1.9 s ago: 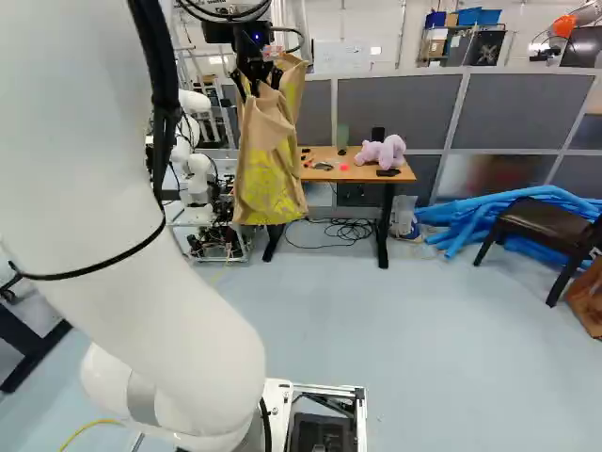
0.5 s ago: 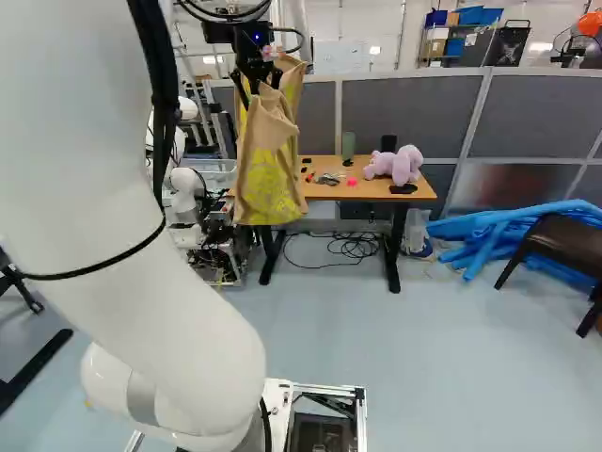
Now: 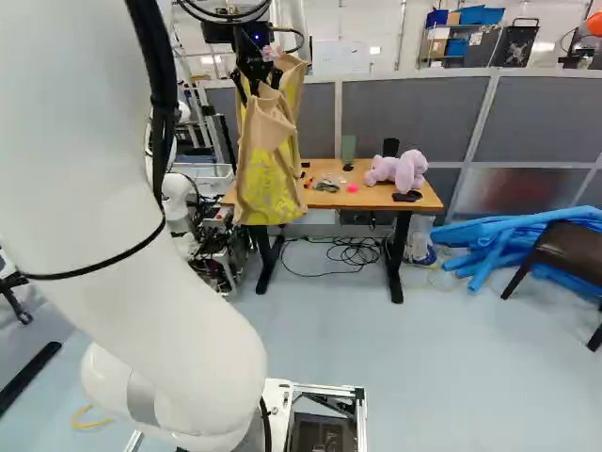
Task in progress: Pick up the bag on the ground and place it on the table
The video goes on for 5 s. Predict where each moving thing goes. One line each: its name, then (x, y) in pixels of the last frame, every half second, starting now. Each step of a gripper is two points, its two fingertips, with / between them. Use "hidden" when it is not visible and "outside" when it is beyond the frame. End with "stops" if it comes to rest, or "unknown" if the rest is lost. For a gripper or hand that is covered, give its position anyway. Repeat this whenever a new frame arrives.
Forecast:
tan and yellow bag: (270, 148) (269, 148) (270, 148) (269, 148) (269, 148) (269, 147) (269, 147) (270, 149) (268, 156) (263, 159) (260, 165)
black gripper with orange fingertips: (261, 119)/(266, 118) (261, 119)/(266, 118) (261, 119)/(266, 118) (261, 119)/(266, 118) (261, 119)/(266, 118) (261, 119)/(266, 118) (261, 120)/(266, 119) (262, 123)/(268, 122) (261, 130)/(267, 129) (259, 134)/(264, 133) (259, 141)/(265, 140)

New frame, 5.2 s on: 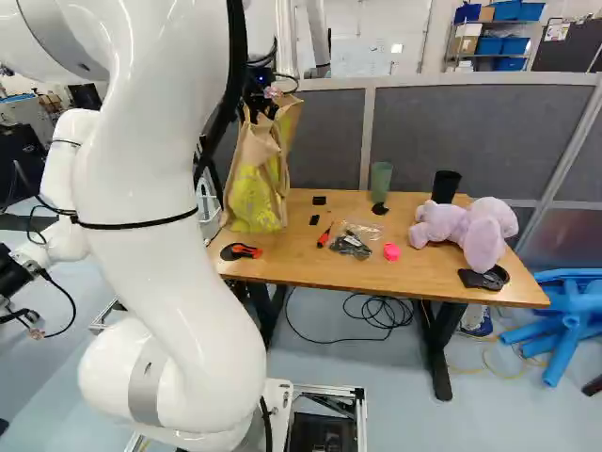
tan and yellow bag: (260, 169) (261, 181) (270, 187) (279, 194) (278, 193) stops
black gripper with orange fingertips: (261, 146)/(266, 145) (263, 157)/(269, 156) (269, 165)/(275, 164) (276, 173)/(281, 172) (275, 173)/(281, 172) (274, 174)/(281, 173) (263, 177)/(287, 173) (251, 176)/(292, 169) (249, 166)/(291, 159) (247, 156)/(290, 148) (245, 145)/(288, 137)

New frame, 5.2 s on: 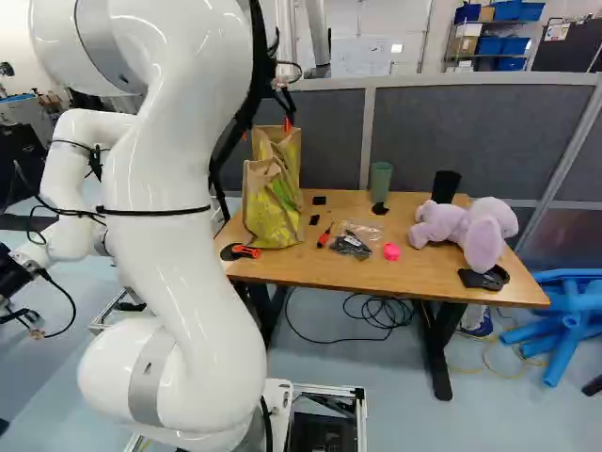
tan and yellow bag: (274, 190) (274, 190) (274, 190) (275, 188) (278, 182) (282, 174) (287, 167) (291, 162) (292, 160) stops

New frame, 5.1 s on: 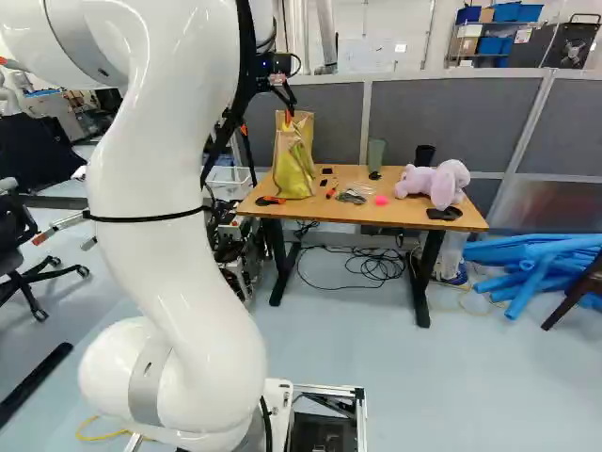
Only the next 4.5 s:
black gripper with orange fingertips: (245, 135)/(288, 124) (249, 141)/(292, 130) (253, 150)/(296, 139) (259, 162)/(302, 151) (267, 176)/(307, 166) (267, 187)/(308, 178) (267, 198)/(307, 189) (266, 208)/(306, 199) (265, 215)/(306, 208) (264, 223)/(305, 216)

